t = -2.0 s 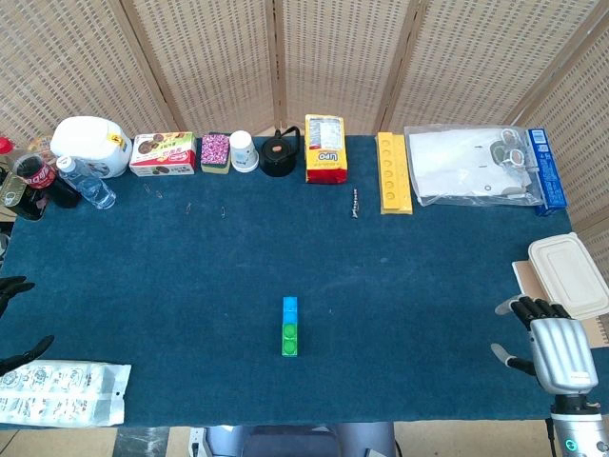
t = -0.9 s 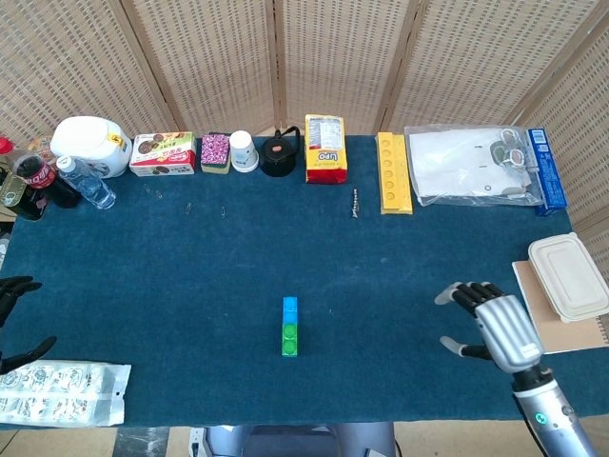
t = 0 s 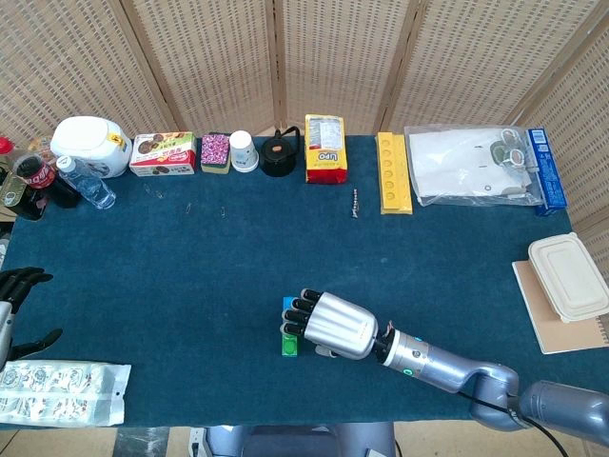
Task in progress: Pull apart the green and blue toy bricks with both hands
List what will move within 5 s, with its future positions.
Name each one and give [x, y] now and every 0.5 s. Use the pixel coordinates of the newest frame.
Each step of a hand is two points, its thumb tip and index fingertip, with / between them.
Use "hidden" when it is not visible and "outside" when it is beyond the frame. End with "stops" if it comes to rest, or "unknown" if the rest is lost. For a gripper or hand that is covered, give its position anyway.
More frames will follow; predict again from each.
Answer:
green toy brick: [289, 340] hidden hidden hidden hidden hidden [290, 332] [309, 309] [341, 272] [349, 261] [345, 262]
long blue toy brick: [290, 327] [290, 327] [290, 327] [290, 327] [291, 326] [292, 325] [289, 325] [297, 306] [320, 272] [326, 268] [321, 268]
left robot hand: [62, 330]/[52, 277] [56, 333]/[48, 280] [51, 334]/[41, 282] [49, 334]/[38, 282] [46, 334]/[35, 282] [43, 335]/[31, 283] [61, 336]/[54, 283] [113, 329]/[116, 277] [187, 311]/[196, 261] [258, 299]/[264, 246] [301, 307]/[309, 253]
right robot hand: [316, 349]/[282, 329] [297, 352]/[262, 348] [293, 352]/[263, 351] [293, 350]/[260, 349] [294, 347]/[262, 347] [295, 345]/[266, 345] [294, 345]/[269, 333] [303, 324]/[295, 298] [325, 286]/[335, 259] [330, 271]/[343, 245] [326, 272]/[338, 246]

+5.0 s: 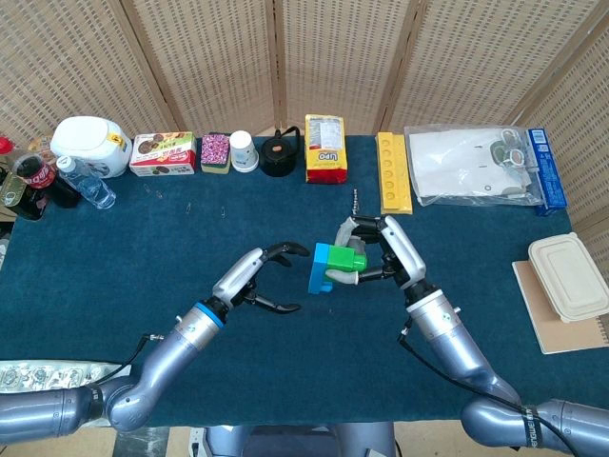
green toy brick: [345, 262] [348, 265] [347, 267] [345, 269] [345, 272] [349, 272] [355, 270] [367, 263] [366, 279] [370, 308] [396, 302]
long blue toy brick: [321, 268] [322, 271] [321, 272] [320, 273] [320, 272] [324, 272] [324, 269] [299, 265] [255, 269] [208, 287] [176, 299]
left robot hand: [301, 307]/[309, 253] [314, 305]/[319, 254] [319, 304]/[324, 255] [322, 295]/[331, 253] [325, 291]/[330, 256] [327, 290]/[327, 259] [324, 289]/[323, 260] [300, 282]/[301, 252] [251, 282]/[255, 255] [198, 295]/[203, 273] [163, 306]/[166, 284]
right robot hand: [326, 272]/[338, 246] [328, 275]/[340, 248] [327, 277]/[338, 250] [326, 280]/[337, 253] [327, 283]/[338, 256] [331, 283]/[341, 255] [338, 280]/[347, 251] [351, 271]/[361, 244] [352, 290]/[361, 265] [359, 322]/[360, 298] [386, 326]/[364, 286]

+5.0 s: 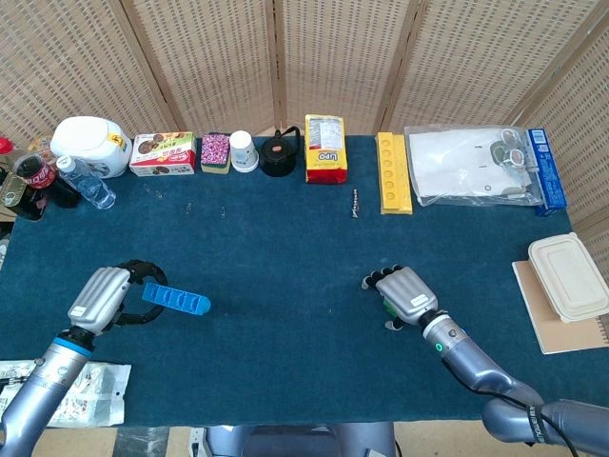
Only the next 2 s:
long blue toy brick: [176, 299] [182, 291] [202, 284] [199, 275] [199, 275]
left robot hand: [163, 306]/[166, 284] [166, 298]/[169, 277] [193, 303]/[207, 251] [182, 291]/[188, 226] [106, 308]/[87, 239]
right robot hand: [386, 326]/[364, 286] [403, 309]/[379, 258] [415, 293]/[398, 236] [432, 280]/[427, 224] [467, 289]/[468, 246]

